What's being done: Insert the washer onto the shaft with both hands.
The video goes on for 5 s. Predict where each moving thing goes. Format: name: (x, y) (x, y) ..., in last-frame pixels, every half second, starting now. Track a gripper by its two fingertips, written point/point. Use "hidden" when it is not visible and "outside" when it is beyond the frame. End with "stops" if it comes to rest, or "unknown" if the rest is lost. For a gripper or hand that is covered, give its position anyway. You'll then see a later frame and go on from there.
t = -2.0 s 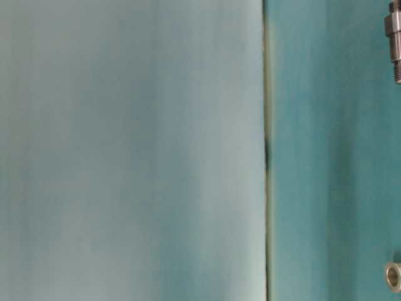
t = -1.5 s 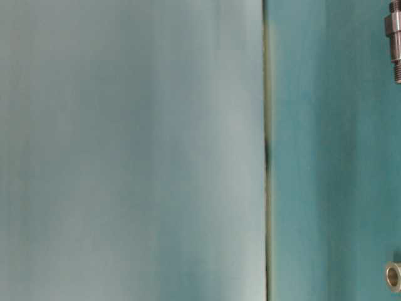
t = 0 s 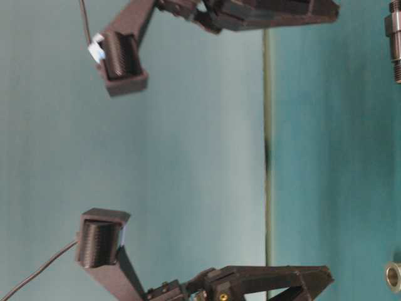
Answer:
left gripper: (331, 278)/(328, 271) (355, 282)/(341, 272) (378, 287)/(355, 273) (400, 291)/(369, 273) (400, 287)/(383, 271) (400, 287)/(388, 271) (400, 286)/(388, 270) stops
right gripper: (338, 9)/(334, 15) (359, 9)/(343, 22) (380, 9)/(352, 28) (400, 9)/(362, 35) (400, 1)/(384, 25) (400, 0)/(389, 25) (400, 0)/(390, 26) (400, 4)/(390, 29) (400, 9)/(391, 32) (400, 14)/(392, 34) (400, 19)/(394, 34)

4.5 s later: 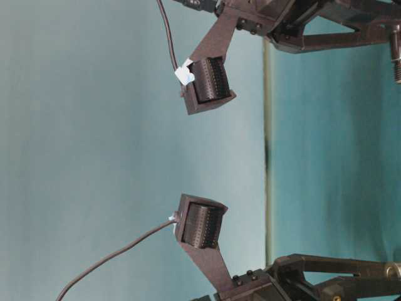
threaded metal shaft: (397, 41) (397, 41) (398, 41) (398, 41) (398, 41) (373, 47) (347, 50) (330, 51) (333, 59) (339, 63) (343, 66)
silver ring washer: (395, 277) (396, 277) (397, 278) (398, 279) (397, 279) (367, 269) (322, 244) (280, 214) (274, 198) (288, 183) (289, 162)
left gripper: (400, 285)/(388, 270) (400, 284)/(392, 270) (400, 284)/(395, 271) (400, 283)/(397, 271) (400, 283)/(397, 271) (375, 271)/(366, 262) (332, 243)/(319, 236) (288, 210)/(277, 206) (281, 191)/(270, 188) (296, 175)/(283, 174) (295, 152)/(284, 152)
right gripper: (400, 14)/(392, 34) (400, 19)/(394, 34) (400, 23)/(397, 34) (400, 27)/(399, 33) (400, 27)/(399, 33) (385, 31)/(377, 37) (366, 35)/(354, 39) (351, 39)/(340, 38) (356, 47)/(344, 47) (363, 51)/(350, 51) (367, 54)/(355, 54)

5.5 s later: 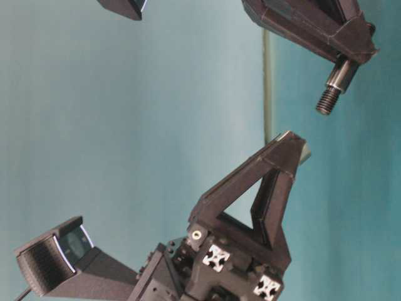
threaded metal shaft: (346, 69) (340, 73) (338, 75) (336, 76) (337, 78) (337, 79) (333, 83) (326, 88) (327, 87) (330, 87) (338, 83)
silver ring washer: (293, 148) (301, 134) (305, 131) (305, 125) (311, 112) (320, 100) (323, 96) (326, 92) (328, 91) (332, 90) (339, 86)
left gripper: (300, 136)/(289, 137) (306, 122)/(296, 124) (312, 120)/(301, 122) (311, 113)/(302, 116) (316, 99)/(307, 103) (325, 86)/(316, 90) (329, 82)/(319, 86) (331, 78)/(322, 82) (333, 77)/(320, 83) (336, 76)/(315, 86) (324, 111)/(302, 116)
right gripper: (371, 58)/(358, 57) (365, 63)/(353, 61) (362, 65)/(350, 63) (362, 66)/(350, 64) (362, 68)/(350, 67) (364, 70)/(351, 69) (360, 75)/(348, 72) (353, 83)/(342, 78) (355, 82)/(344, 77) (357, 80)/(346, 77) (365, 75)/(354, 72)

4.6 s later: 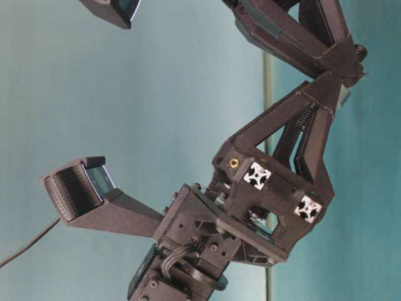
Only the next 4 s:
threaded metal shaft: (330, 87) (340, 82) (350, 78) (353, 77) stops
silver ring washer: (332, 90) (340, 85) (349, 80) (352, 78) stops
left gripper: (336, 75)/(314, 86) (322, 118)/(299, 121) (308, 161)/(284, 157) (289, 218)/(269, 205) (281, 251)/(262, 233) (279, 258)/(260, 239) (281, 259)/(261, 240) stops
right gripper: (358, 80)/(347, 77) (367, 74)/(355, 72) (376, 69)/(364, 67) (379, 66)/(367, 65) stops

